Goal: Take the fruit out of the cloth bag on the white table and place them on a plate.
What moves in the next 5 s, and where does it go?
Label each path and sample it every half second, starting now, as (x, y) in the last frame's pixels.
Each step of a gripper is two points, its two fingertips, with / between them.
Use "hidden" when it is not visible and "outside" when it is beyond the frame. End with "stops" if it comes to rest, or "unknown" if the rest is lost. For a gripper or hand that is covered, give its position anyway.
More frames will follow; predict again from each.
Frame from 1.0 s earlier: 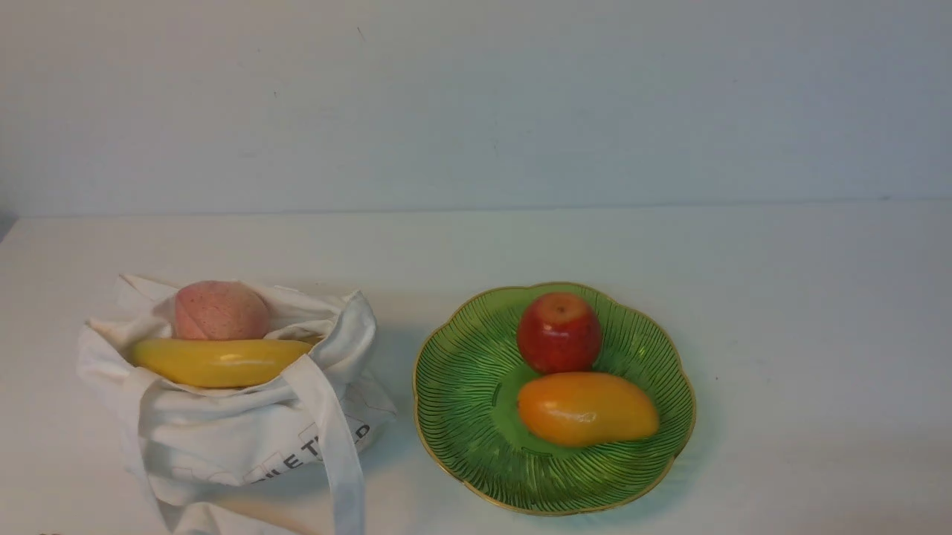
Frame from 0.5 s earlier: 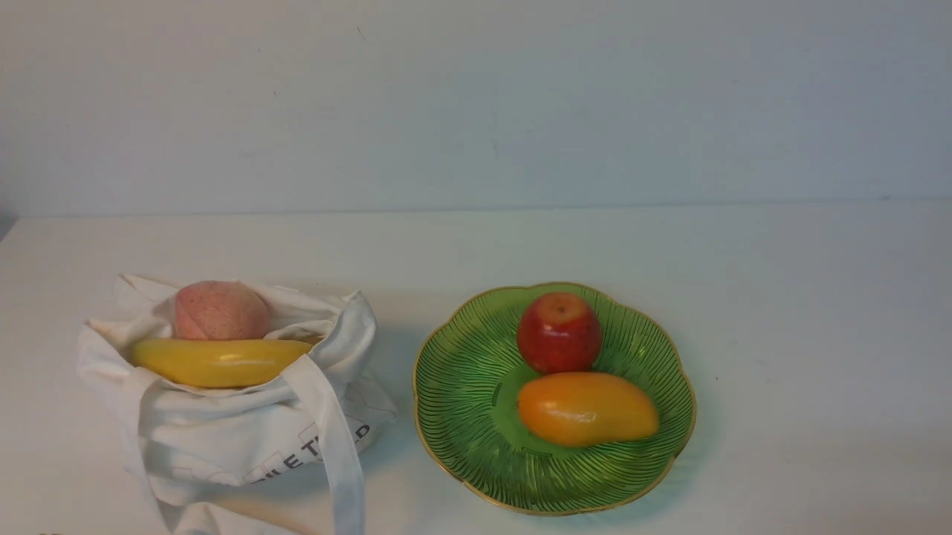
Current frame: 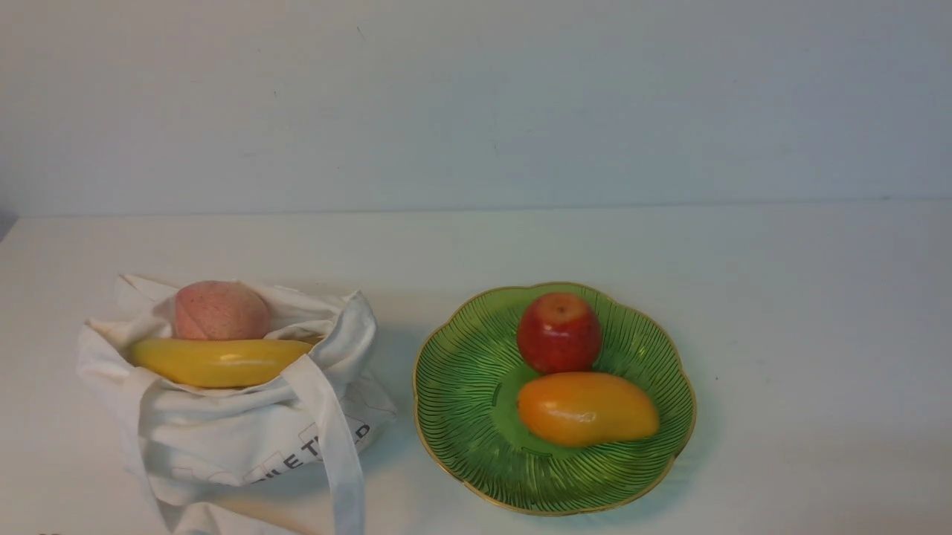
pink peach: (222, 318) (222, 318) (222, 318) (222, 318) (222, 318) (222, 318) (222, 317) (222, 314) (210, 269) (298, 287) (458, 364)
robot's left gripper: outside outside outside outside (154, 279)/(154, 279) (153, 262)/(212, 262) (175, 308)/(252, 306) (195, 319)/(255, 314) (143, 235)/(214, 230) (325, 228)/(389, 224) (457, 335)/(514, 341)

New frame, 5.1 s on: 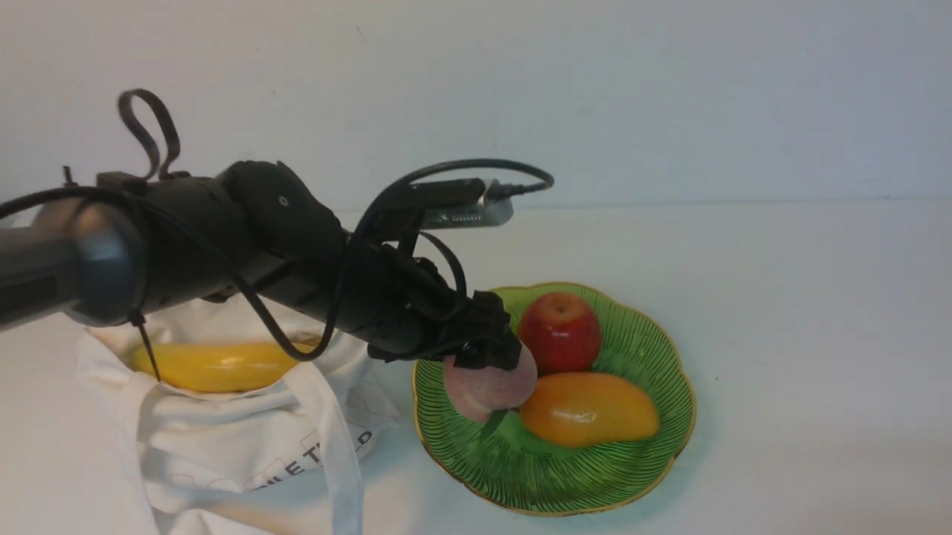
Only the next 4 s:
pink peach: (489, 379) (489, 390) (489, 402) (489, 413) stops
robot's left gripper: (456, 349)/(512, 355) (459, 343)/(527, 356) (396, 181)/(398, 181) outside outside outside (49, 526)/(49, 526) outside outside

